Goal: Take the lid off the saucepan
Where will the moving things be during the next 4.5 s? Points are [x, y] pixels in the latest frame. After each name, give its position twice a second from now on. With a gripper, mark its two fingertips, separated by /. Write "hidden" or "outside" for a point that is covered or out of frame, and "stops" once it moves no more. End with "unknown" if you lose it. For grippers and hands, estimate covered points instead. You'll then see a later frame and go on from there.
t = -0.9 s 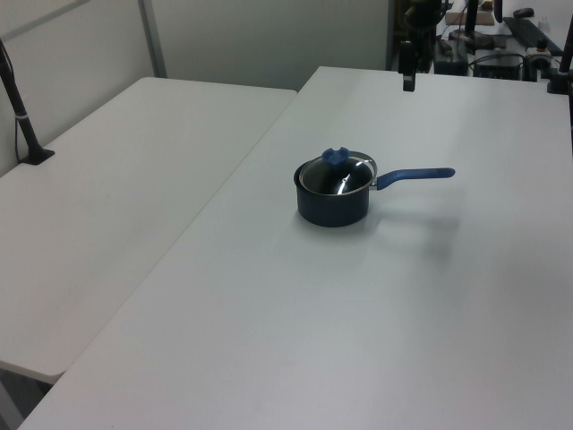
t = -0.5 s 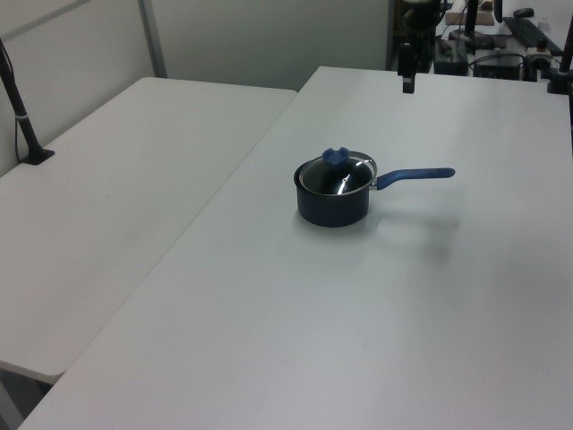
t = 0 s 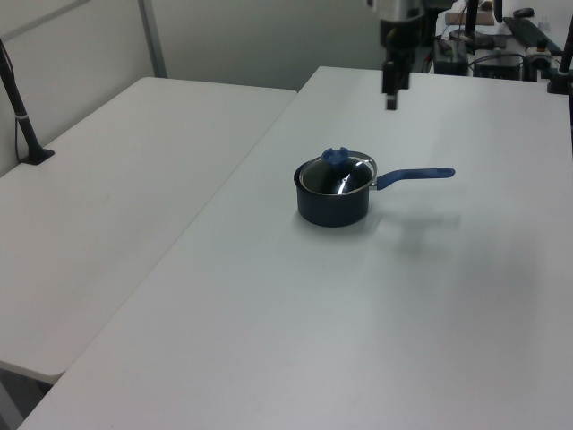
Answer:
glass lid with blue knob: [338, 173] [338, 173] [338, 173] [336, 174] [343, 158] [371, 131] [409, 139] [425, 163] [423, 169] [422, 171]
robot gripper: [391, 108]/[405, 88] [343, 147]/[356, 127] [328, 166]/[342, 145] [328, 168]/[338, 154] [335, 150]/[344, 139] [363, 123]/[371, 112] [401, 132]/[408, 121] [419, 158]/[424, 146] [415, 146]/[420, 129] [412, 137]/[418, 118]

